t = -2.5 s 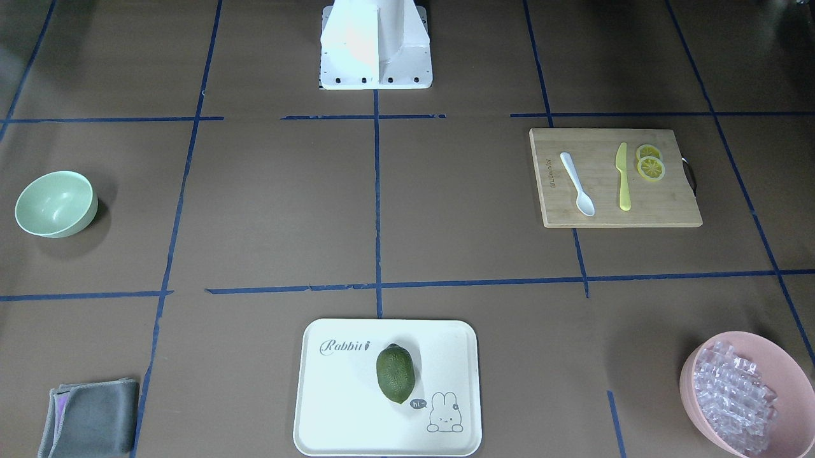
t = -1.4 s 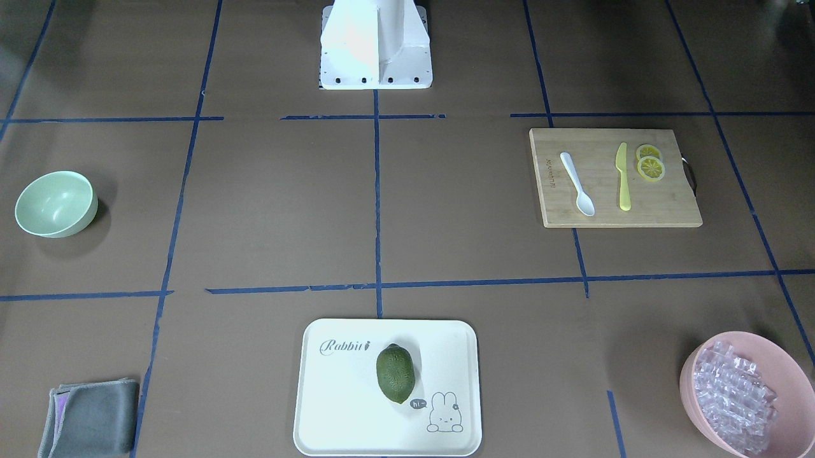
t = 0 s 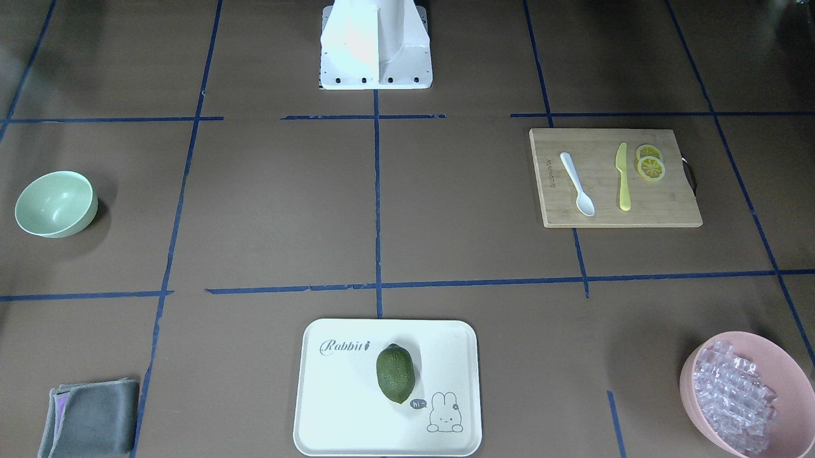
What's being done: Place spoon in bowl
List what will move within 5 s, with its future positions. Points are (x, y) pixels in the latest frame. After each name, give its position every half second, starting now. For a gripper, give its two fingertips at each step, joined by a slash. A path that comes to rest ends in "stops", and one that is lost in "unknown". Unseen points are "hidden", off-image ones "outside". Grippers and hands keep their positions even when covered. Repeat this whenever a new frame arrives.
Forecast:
mint green bowl: (56, 205) (56, 205) (56, 205) (56, 205) (62, 202) (114, 184) (195, 171) (321, 167) (366, 171) (372, 178) (379, 186)
robot's right gripper: outside outside (38, 198)/outside (46, 201)/(5, 202) (39, 202)/(33, 202) (65, 180)/(63, 181) (182, 180)/(180, 181) (319, 168)/(317, 168) (350, 179)/(347, 179) (352, 184)/(350, 183) (363, 179)/(341, 179)

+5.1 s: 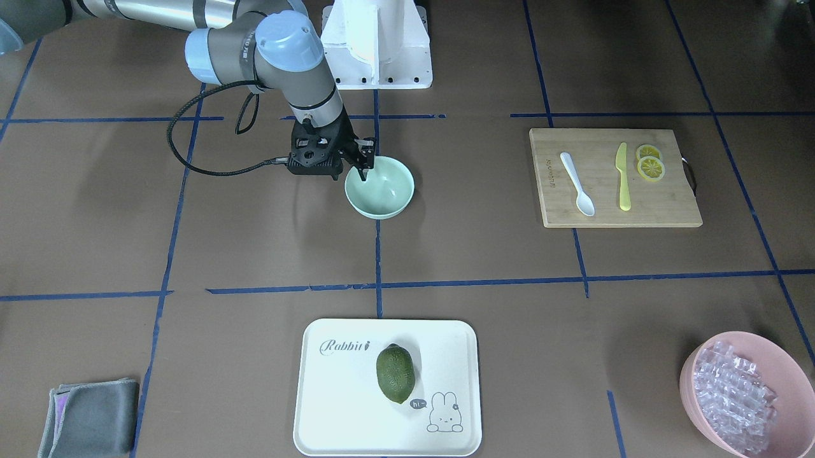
white plastic spoon: (578, 187) (578, 187) (578, 187) (578, 187) (578, 187) (578, 187) (578, 187) (578, 187) (579, 187) (576, 179) (546, 164)
robot's left gripper: outside outside (726, 145)/(678, 142) (639, 162)/(595, 165) (612, 180)/(573, 183) (599, 182)/(564, 184) (593, 184)/(563, 185) (589, 185)/(566, 186) (584, 186)/(571, 186) (578, 179)/(572, 180) (557, 158)/(550, 158)
robot's right gripper: (365, 178)/(339, 178) (349, 167)/(302, 166) (262, 175)/(209, 179) (141, 188)/(81, 197) (43, 183)/outside (32, 183)/outside (31, 183)/outside (30, 183)/outside (30, 183)/outside (30, 184)/outside (22, 182)/outside

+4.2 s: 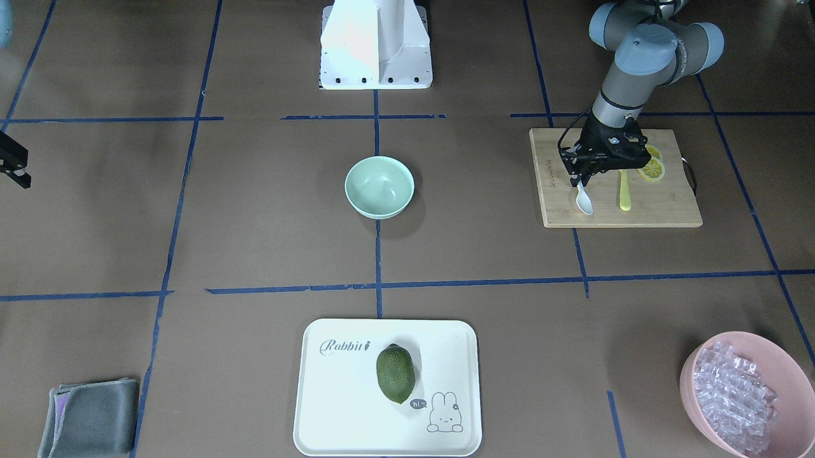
white plastic spoon: (579, 187) (573, 173) (520, 156) (469, 156) (421, 162) (382, 168) (378, 176) stops
robot's left gripper: (581, 185)/(574, 185) (575, 172)/(568, 172) (528, 150)/(521, 150) (431, 142)/(424, 143) (389, 148)/(382, 149) (384, 157)/(377, 158) (397, 154)/(363, 157) (432, 155)/(386, 159) (535, 142)/(486, 141) (658, 155)/(605, 151) (786, 152)/(731, 144)
robot's right gripper: (30, 184)/outside (29, 183)/outside (16, 180)/outside outside outside outside outside outside outside outside outside

